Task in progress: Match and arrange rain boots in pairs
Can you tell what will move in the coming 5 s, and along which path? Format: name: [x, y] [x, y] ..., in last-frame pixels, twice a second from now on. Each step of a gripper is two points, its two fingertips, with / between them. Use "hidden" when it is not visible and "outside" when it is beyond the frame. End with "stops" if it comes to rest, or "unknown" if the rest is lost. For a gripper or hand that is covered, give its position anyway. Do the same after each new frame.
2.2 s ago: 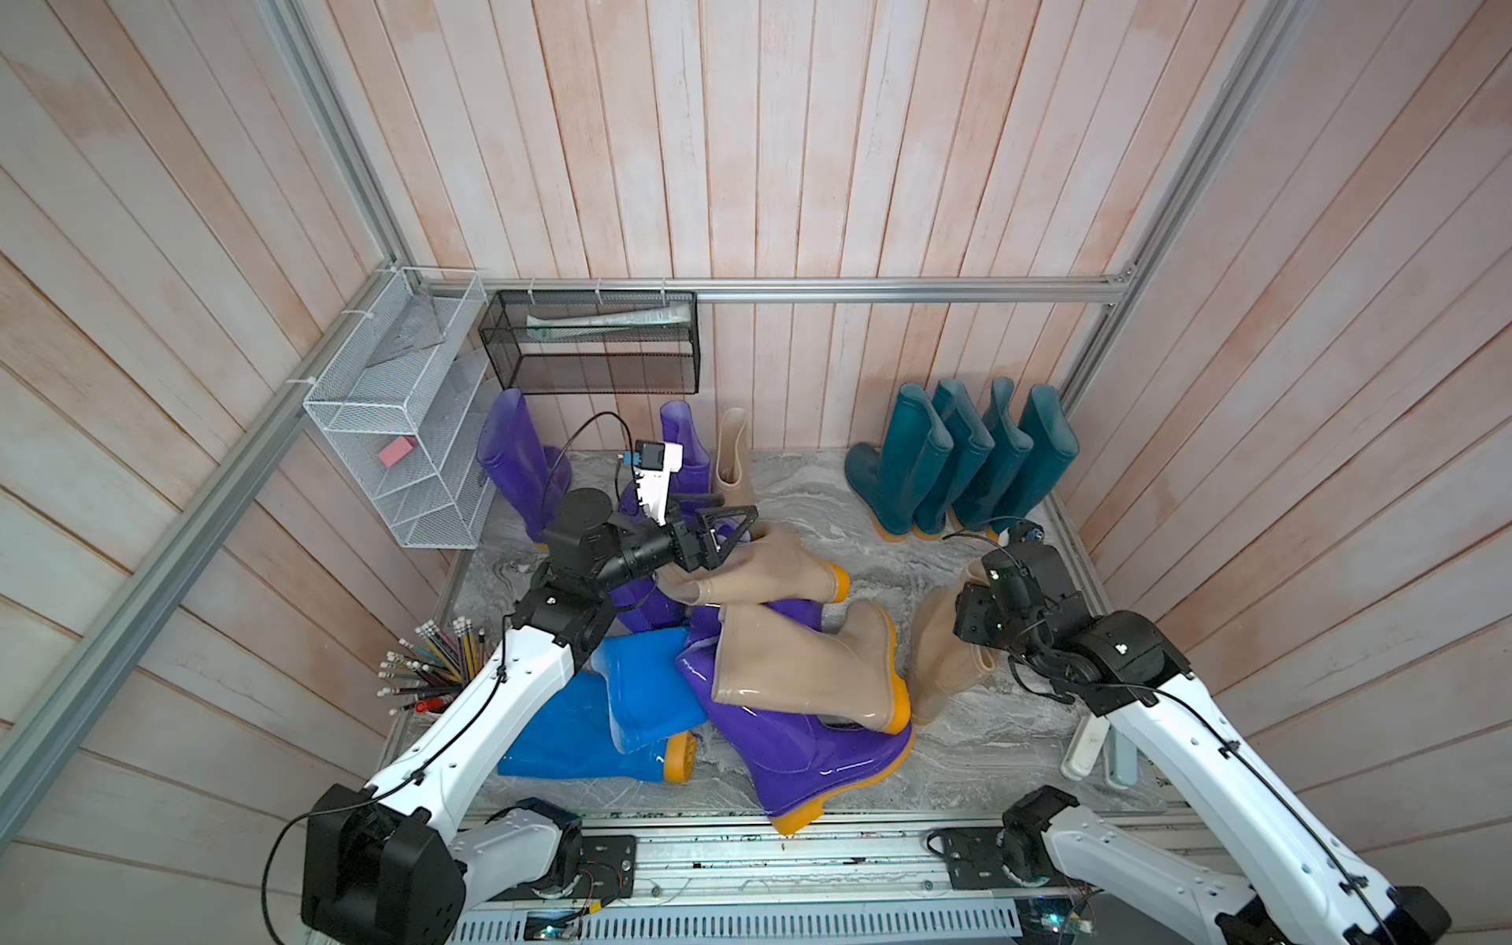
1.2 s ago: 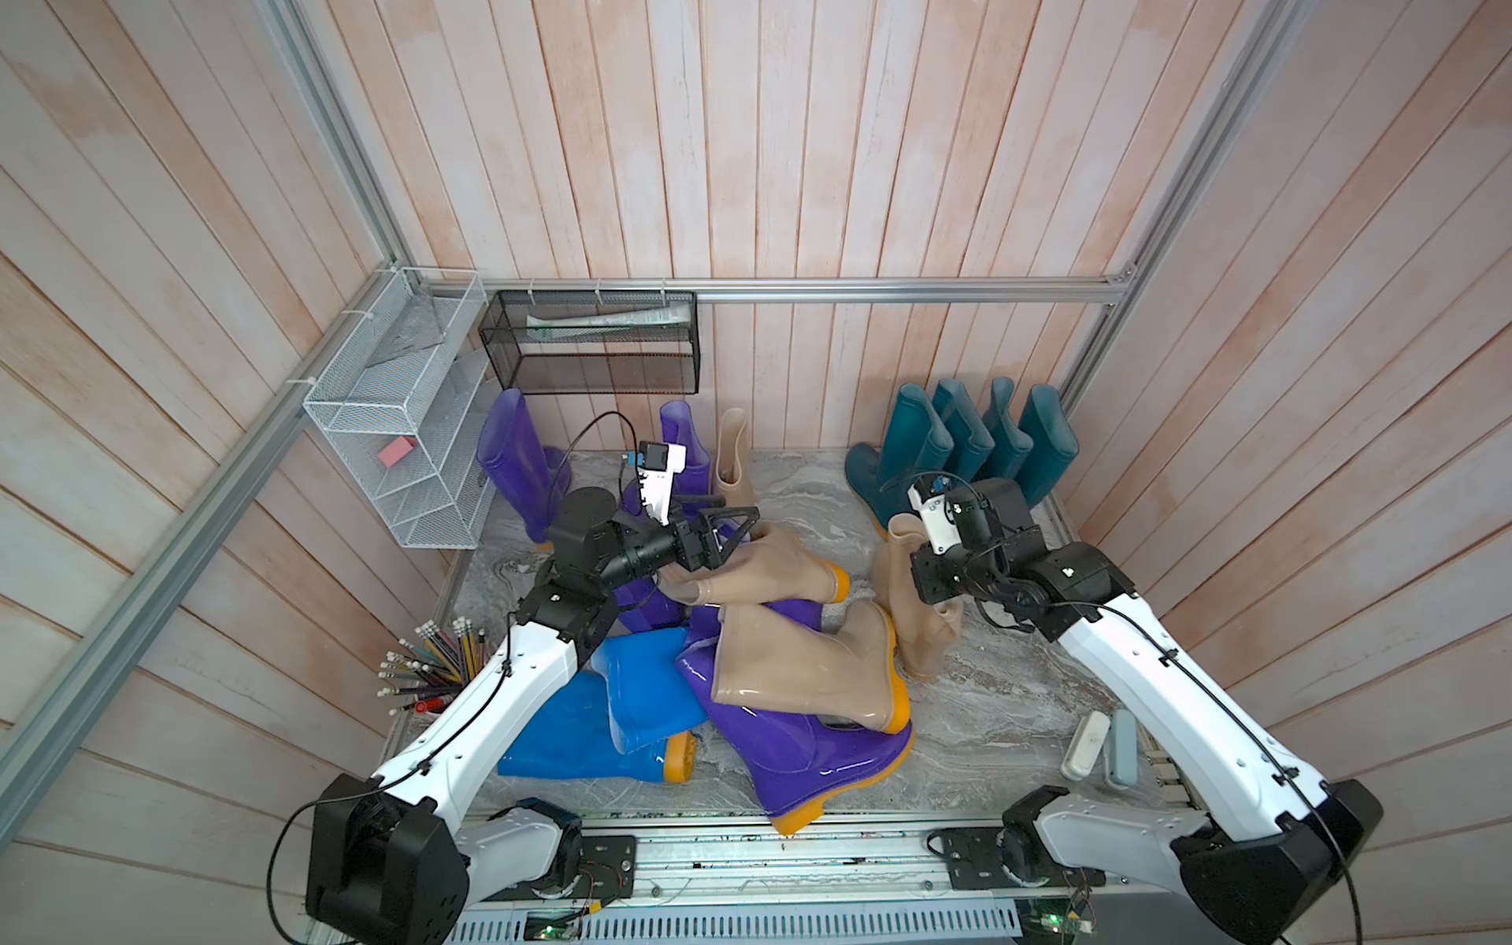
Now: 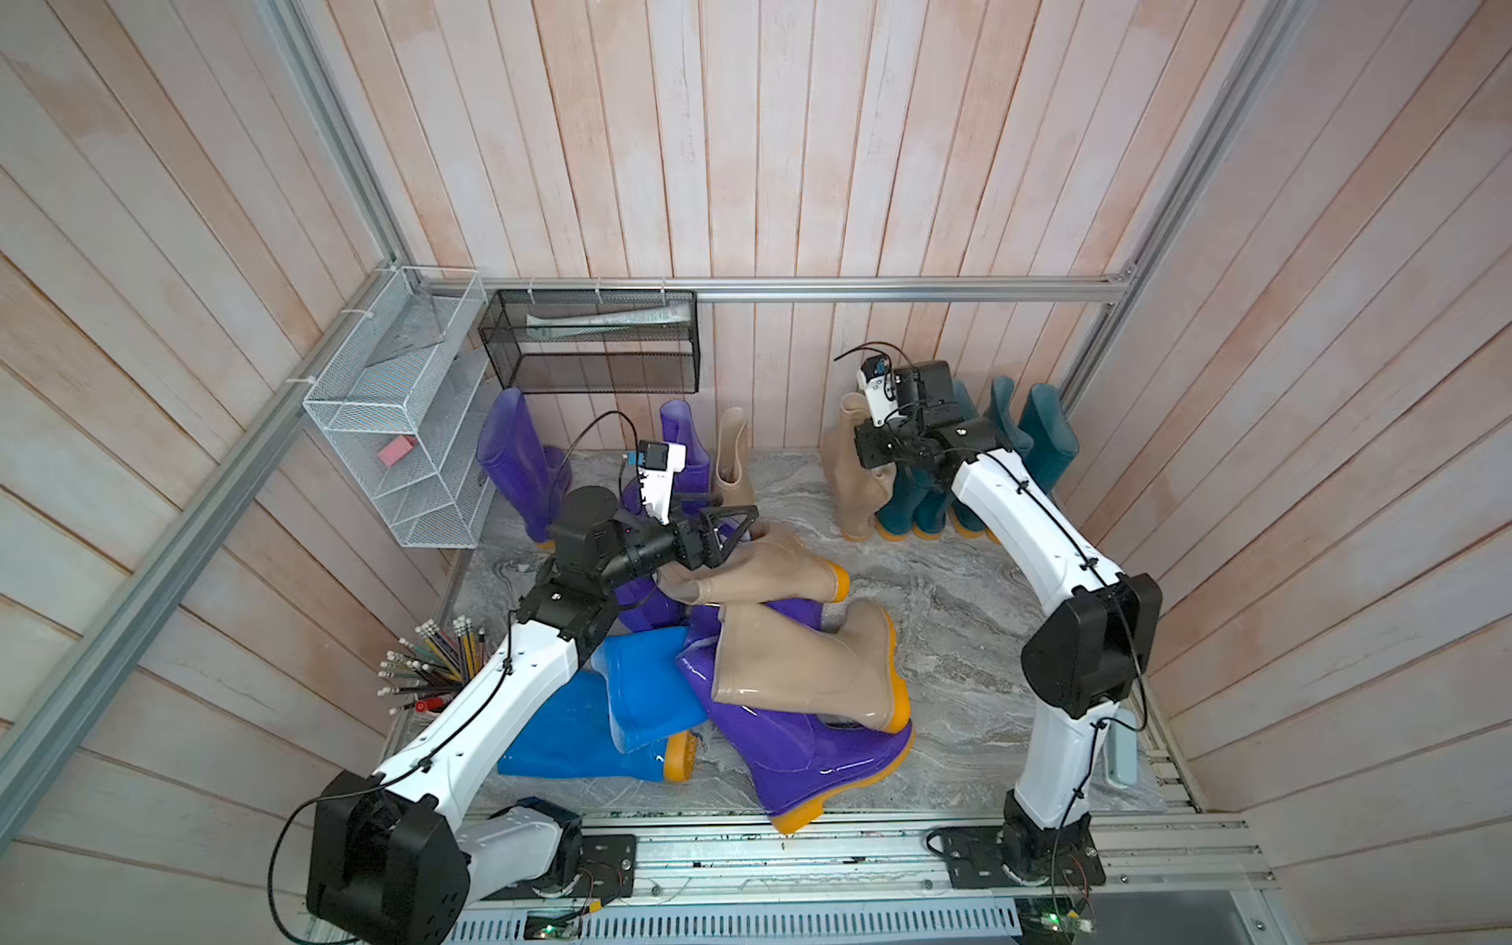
robot's left gripper: [722, 498]/[756, 512] [723, 500]/[757, 513] [723, 500]/[756, 513] [722, 500]/[756, 513] [723, 500]/[756, 513] [723, 501]/[757, 514] [716, 497]/[753, 509] [730, 448]/[770, 454] [723, 435]/[754, 441] [757, 443]/[758, 443] [740, 431]/[775, 440]
robot's right gripper: [860, 434]/[863, 433] [847, 432]/[850, 431] [853, 425]/[855, 425] [839, 431]/[841, 431] [850, 430]/[852, 430] [860, 428]/[862, 428] [840, 416]/[867, 415] [861, 396]/[895, 393] [879, 446]/[915, 445] stops

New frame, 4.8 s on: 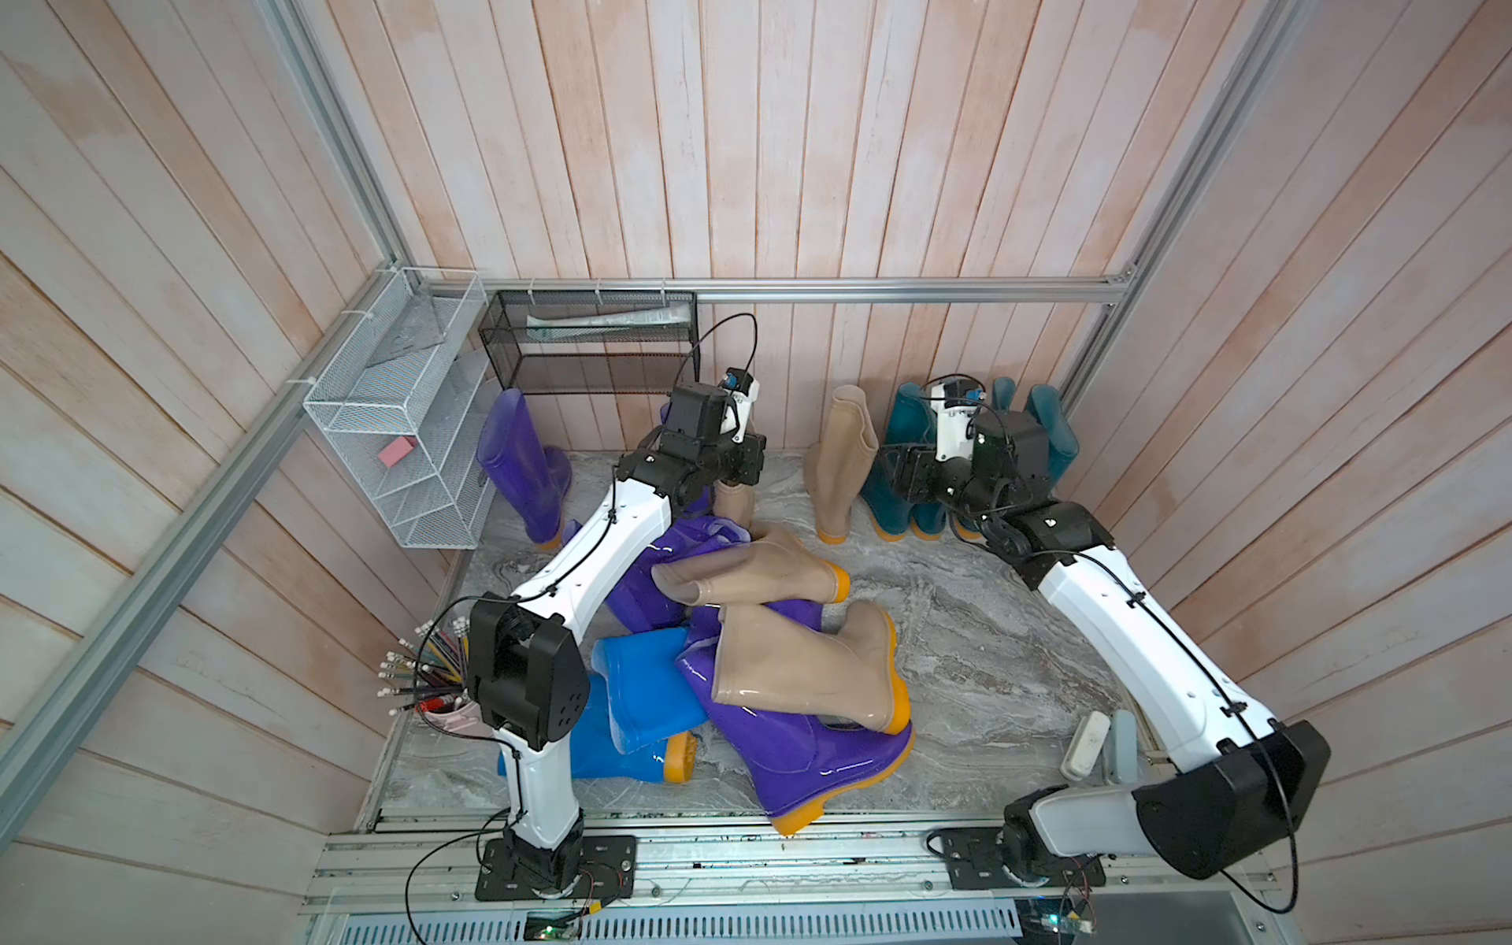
small beige rain boot: [735, 475] [733, 475] [735, 476] [743, 477] [750, 479] [755, 467] [764, 470] [756, 468] [750, 477] [766, 468] [783, 467]
robot's left gripper: [760, 444]/[762, 444] [718, 416]/[763, 425] [728, 432]/[756, 439] [752, 444]/[753, 444] [771, 446]/[772, 446] [772, 417]/[774, 417] [780, 414]/[786, 414] [731, 359]/[773, 358] [603, 467]/[646, 456] [595, 473]/[635, 463] [596, 471]/[634, 461]
robot's right gripper: [881, 450]/[916, 449] [878, 454]/[914, 453] [878, 455]/[912, 454] [877, 455]/[912, 454] [877, 451]/[911, 451] [872, 460]/[906, 459] [863, 462]/[896, 460] [803, 480]/[844, 474] [718, 480]/[767, 470] [757, 453]/[759, 453] [813, 451]/[815, 450]

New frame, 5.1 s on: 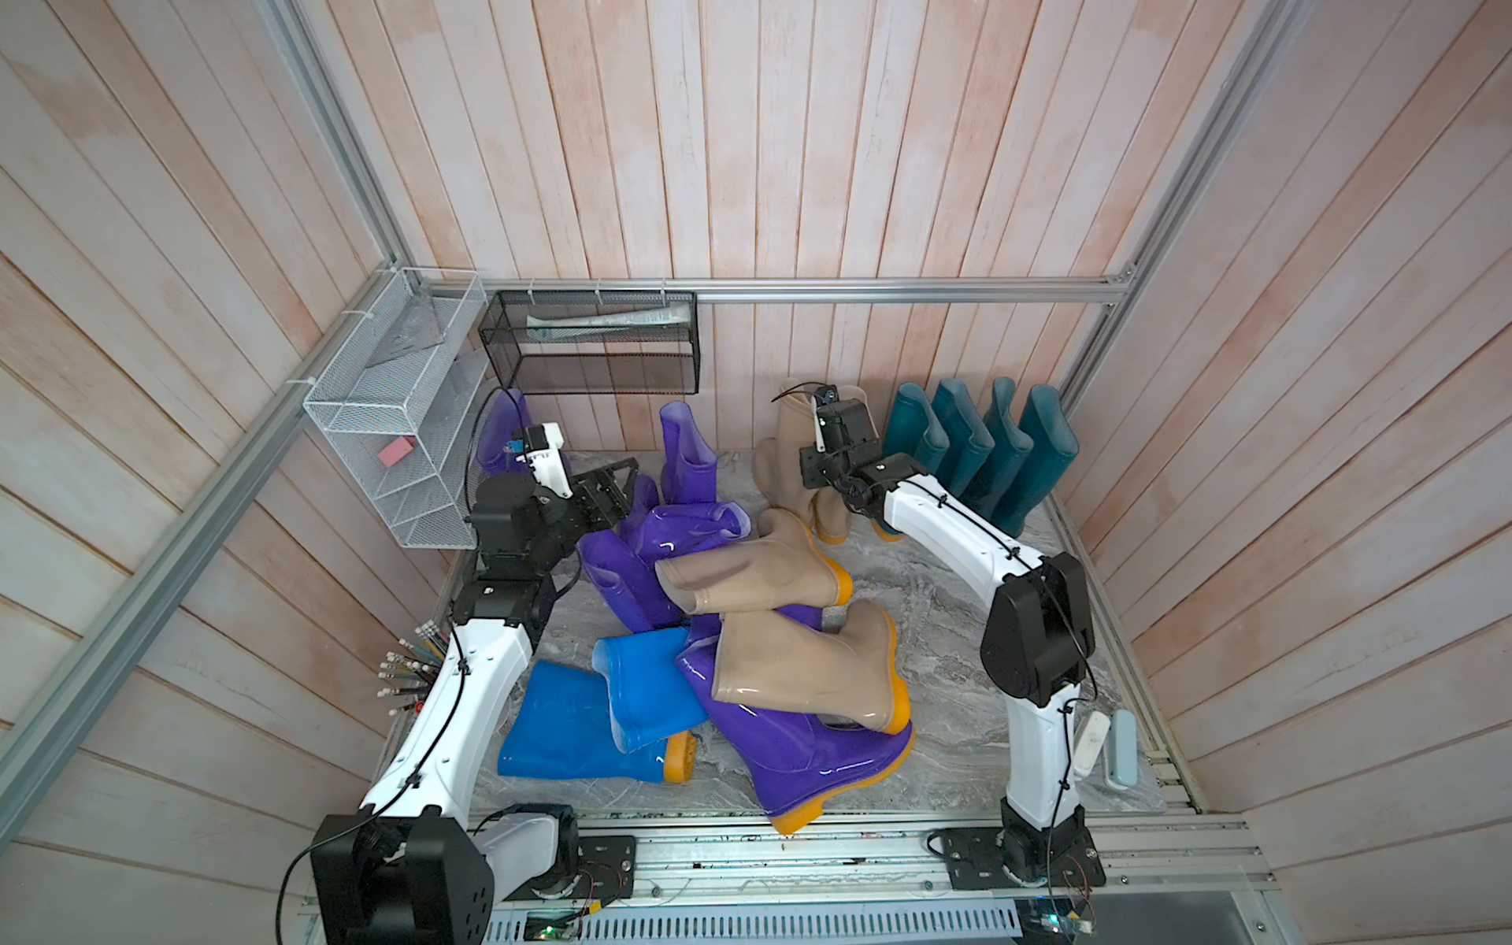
large beige rain boot: [763, 567] [763, 567] [763, 567] [763, 567] [762, 566] [772, 557] [817, 537] [881, 522] [956, 536] [977, 558] [987, 576]
robot's right gripper: [816, 453]/[818, 452] [806, 461]/[829, 457] [778, 466]/[815, 450] [735, 599]/[770, 556] [706, 622]/[733, 574] [724, 569]/[725, 567] [817, 485]/[819, 483] [913, 462]/[915, 461] [983, 495]/[986, 495] [1012, 492]/[1014, 492] [1018, 518]/[1066, 532]

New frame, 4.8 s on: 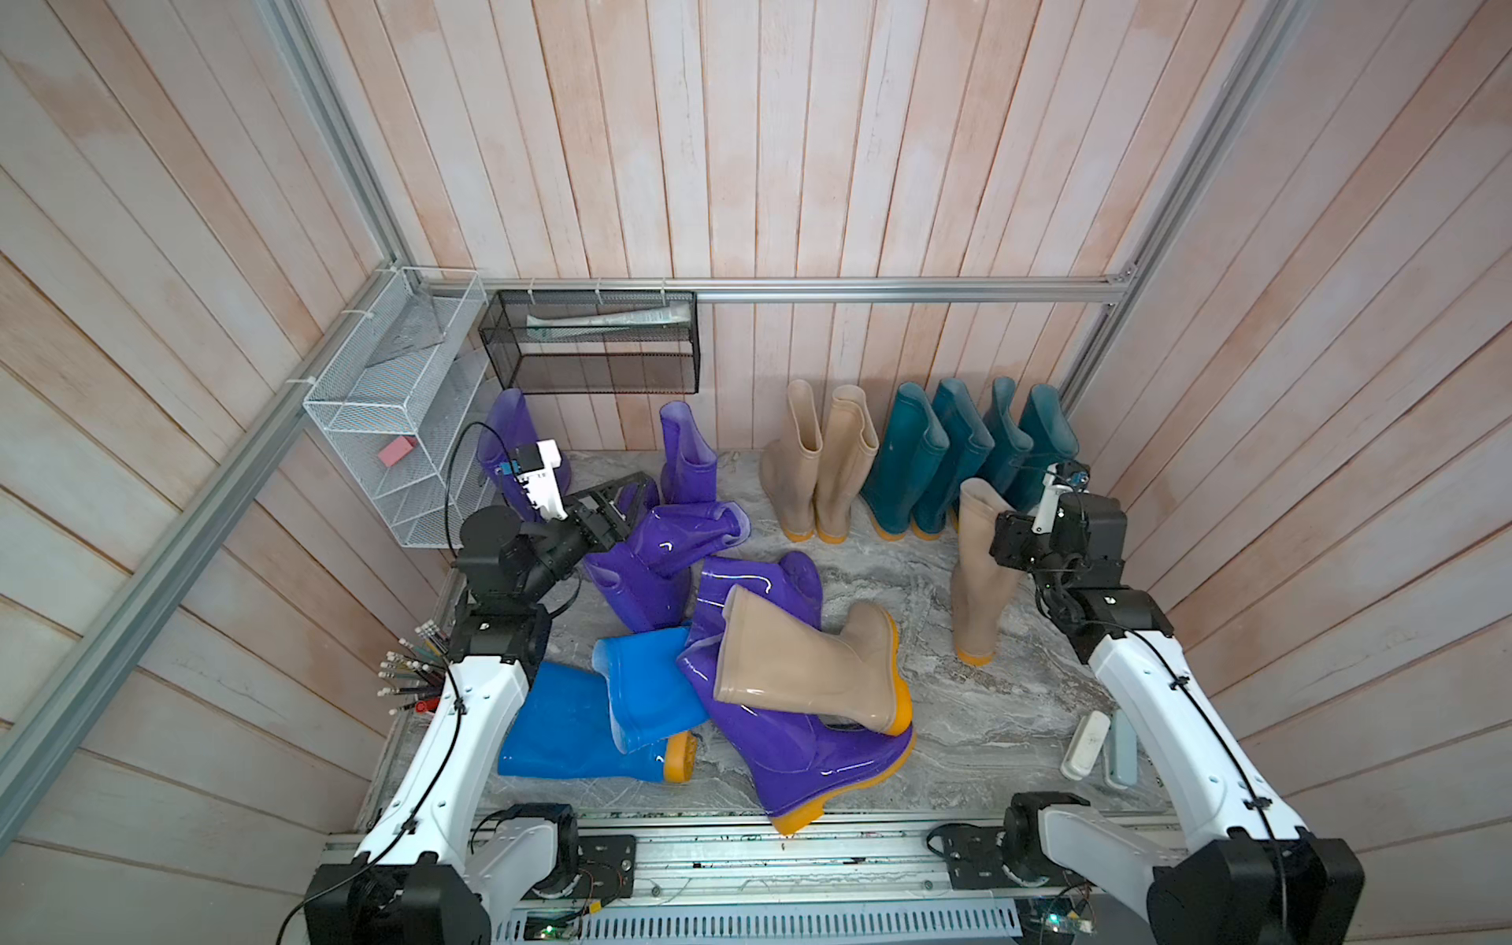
large beige rain boot: [983, 572] [995, 584] [997, 589] [995, 591] [979, 583] [963, 578] [944, 577] [926, 577] stops
robot's right gripper: [1001, 517]/[1042, 526] [1051, 474]/[1111, 496] [996, 508]/[1063, 524] [1033, 535]/[1036, 536] [1015, 525]/[1017, 525] [964, 523]/[966, 523] [918, 523]/[952, 519] [833, 508]/[878, 494] [710, 620]/[769, 593] [725, 633]/[760, 620] [772, 612]/[776, 611]

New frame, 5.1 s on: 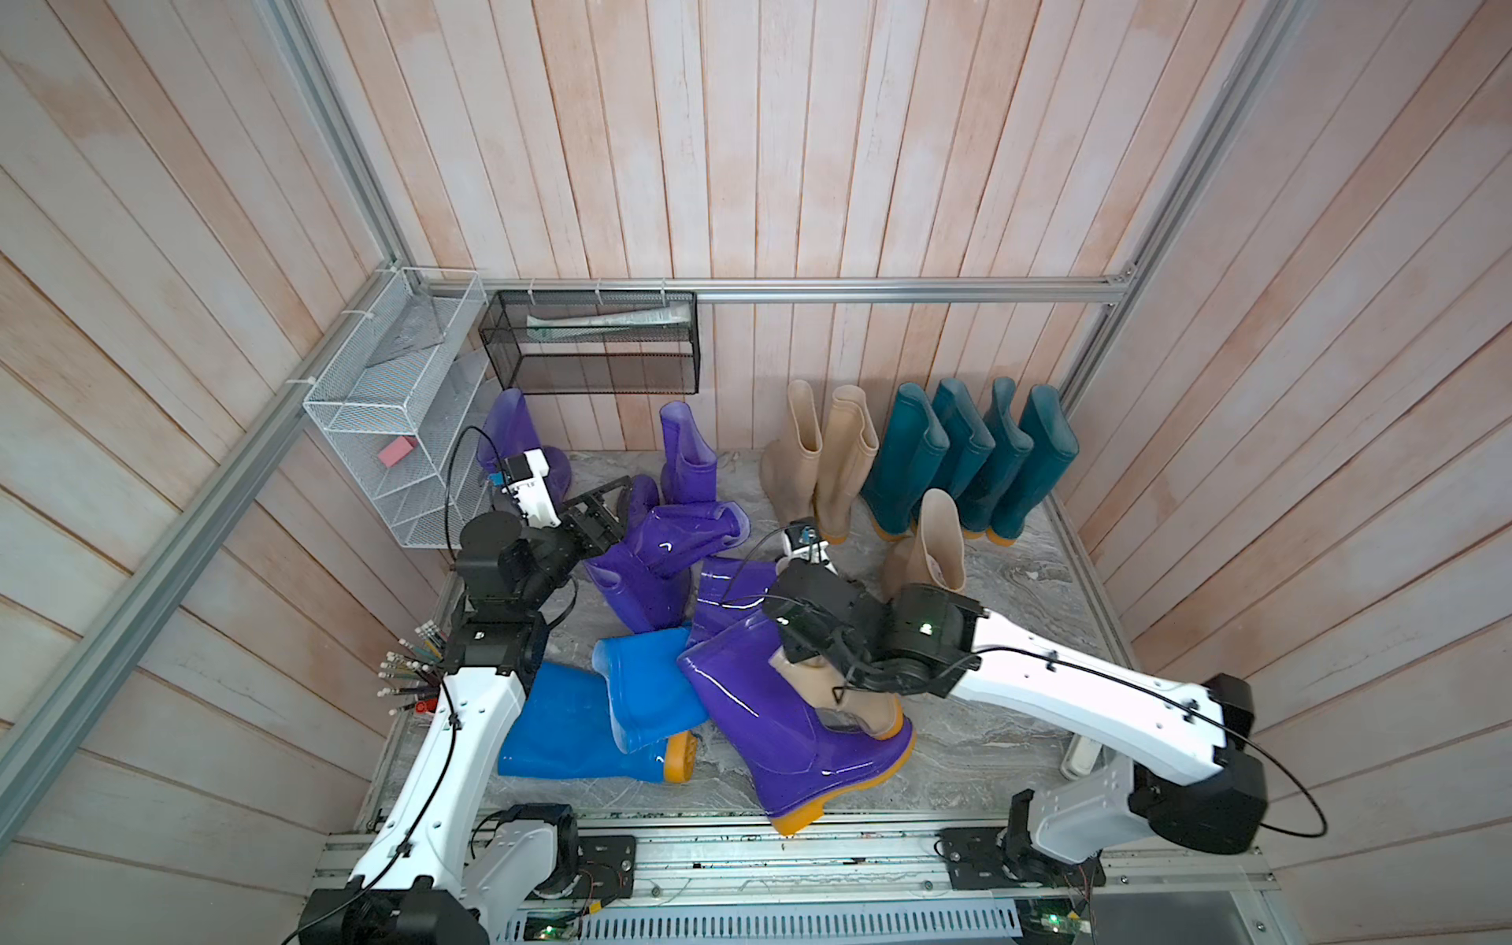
large beige rain boot: [839, 659] [848, 569] [973, 425] [1037, 483] [1004, 584] [996, 593] [991, 580] [1004, 570] stops
robot's left gripper: [597, 493]/[630, 481] [603, 489]/[635, 480] [607, 488]/[638, 479] [611, 488]/[640, 479] [626, 490]/[656, 484] [635, 492]/[665, 487] [635, 492]/[665, 487] [637, 493]/[667, 488] [636, 493]/[666, 488] [683, 508]/[710, 511] [704, 519]/[730, 524]
robot's right gripper: [797, 598]/[800, 597] [864, 510]/[867, 508] [988, 375]/[993, 374] [1096, 422]/[1101, 422] [1033, 522]/[1036, 523] [1011, 532]/[1014, 533] [1016, 516]/[1019, 516] [1025, 511]/[1029, 511] [1038, 457]/[1087, 464] [905, 490]/[962, 486] [892, 500]/[956, 496]

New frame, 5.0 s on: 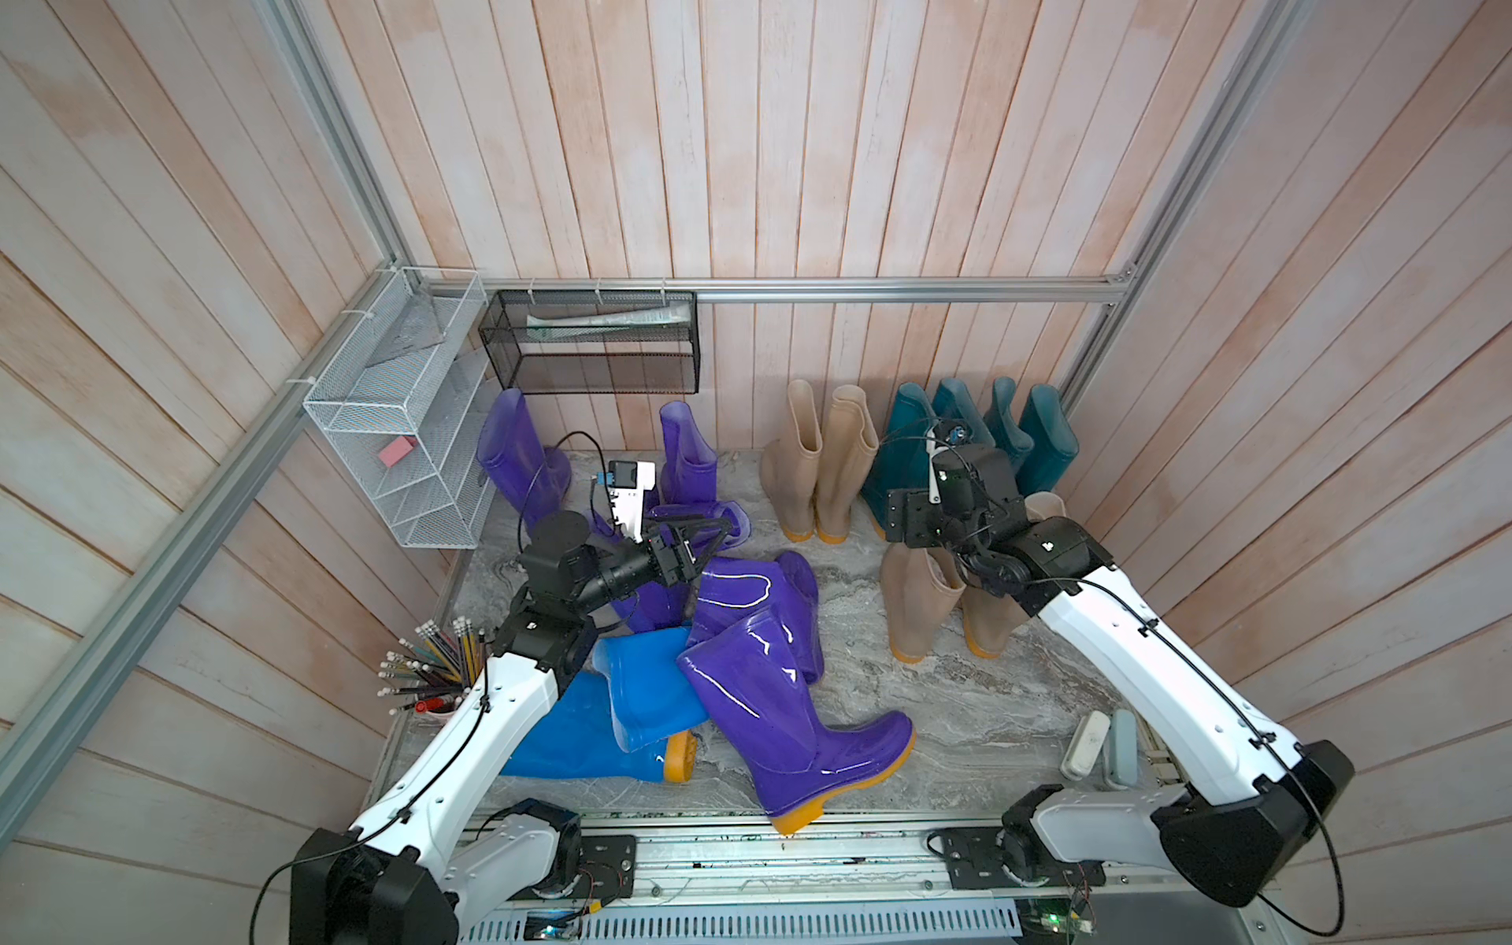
robot's left gripper: [704, 519]/[730, 524] [704, 518]/[730, 524] [703, 518]/[729, 524] [703, 518]/[729, 524] [703, 518]/[729, 524] [695, 515]/[724, 522] [695, 515]/[724, 522] [695, 515]/[724, 522] [695, 515]/[724, 522] [687, 514]/[718, 520] [747, 572]/[782, 594]
robot's right gripper: [890, 501]/[956, 497] [910, 528]/[956, 526] [961, 539]/[963, 539] [979, 533]/[982, 533] [947, 524]/[979, 518] [931, 505]/[982, 494] [974, 563]/[978, 563] [999, 554]/[1002, 554] [979, 554]/[1015, 550] [932, 509]/[986, 500] [881, 518]/[940, 507]

